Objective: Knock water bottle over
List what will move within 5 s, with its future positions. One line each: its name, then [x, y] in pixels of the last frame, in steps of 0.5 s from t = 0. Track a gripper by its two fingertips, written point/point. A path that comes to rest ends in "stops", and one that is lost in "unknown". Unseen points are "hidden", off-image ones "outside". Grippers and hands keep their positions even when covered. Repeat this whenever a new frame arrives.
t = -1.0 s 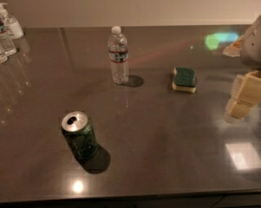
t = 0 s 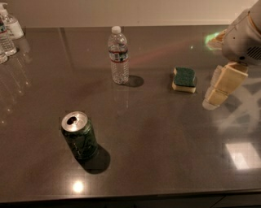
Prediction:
clear plastic water bottle: [119, 57] [119, 57] [119, 57] [119, 57] [119, 57] [119, 57] [119, 57] [119, 57] [119, 57] [124, 56] [133, 56]
robot gripper with yellow fingers: [207, 106]/[208, 45] [187, 94]/[192, 39] [168, 82]/[179, 35] [151, 77]/[166, 35] [134, 73]/[153, 35] [120, 69]/[141, 34] [113, 66]/[135, 33] [108, 62]/[127, 35] [108, 55]/[118, 41] [114, 54]/[123, 40] [122, 55]/[129, 40]

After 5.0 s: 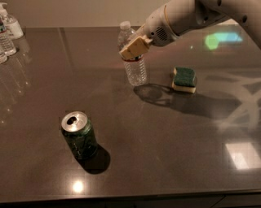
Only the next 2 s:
clear plastic water bottle: [133, 56] [138, 69] [144, 82] [148, 88] [151, 93]
robot gripper with yellow fingers: [122, 55]/[129, 40] [129, 71]/[129, 55] [137, 88]/[130, 71] [142, 99]/[132, 80] [146, 105]/[133, 87]

